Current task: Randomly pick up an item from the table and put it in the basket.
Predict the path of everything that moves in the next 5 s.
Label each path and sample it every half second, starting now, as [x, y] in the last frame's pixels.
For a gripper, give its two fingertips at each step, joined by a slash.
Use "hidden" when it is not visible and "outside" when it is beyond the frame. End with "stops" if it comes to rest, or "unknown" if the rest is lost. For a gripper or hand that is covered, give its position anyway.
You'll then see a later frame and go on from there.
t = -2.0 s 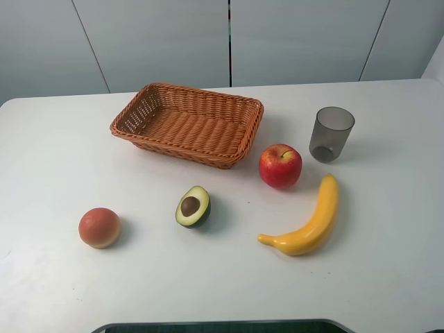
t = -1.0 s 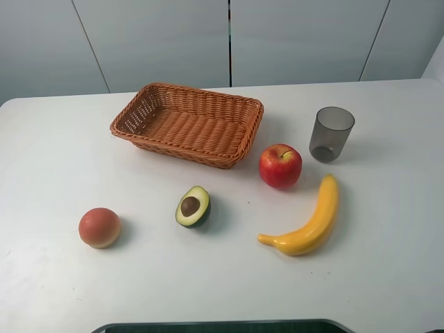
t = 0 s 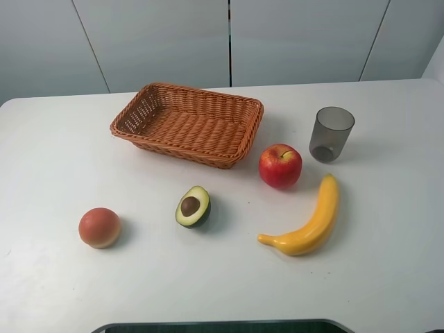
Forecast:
black robot gripper: outside outside outside outside [356, 156]/[397, 157] [223, 220]/[279, 178] [178, 220]/[237, 182] [155, 203]/[215, 181] [149, 200]/[208, 185] [156, 210]/[212, 194] [162, 216]/[216, 199]

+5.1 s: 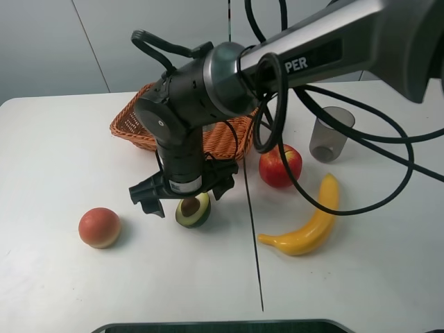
halved avocado with pit: [193, 207] [194, 207] [194, 207] [195, 202] [199, 175] [208, 129] [210, 103] [205, 113] [211, 117] [227, 124] [218, 119]
black robot gripper: [163, 217]/[217, 200] [172, 220]/[216, 206] [179, 223]/[214, 212] [180, 220]/[215, 208] [181, 195]/[218, 179] [188, 146]/[224, 133] [190, 115]/[224, 106] [184, 124]/[219, 114] [178, 125]/[225, 113] [192, 123]/[244, 112] [275, 137]/[334, 135]

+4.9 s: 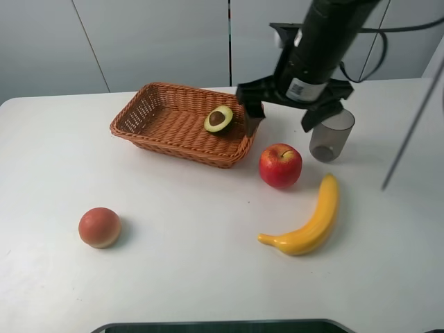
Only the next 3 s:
black robot gripper: [249, 137]/[306, 131] [355, 140]/[421, 148] outside outside outside outside outside

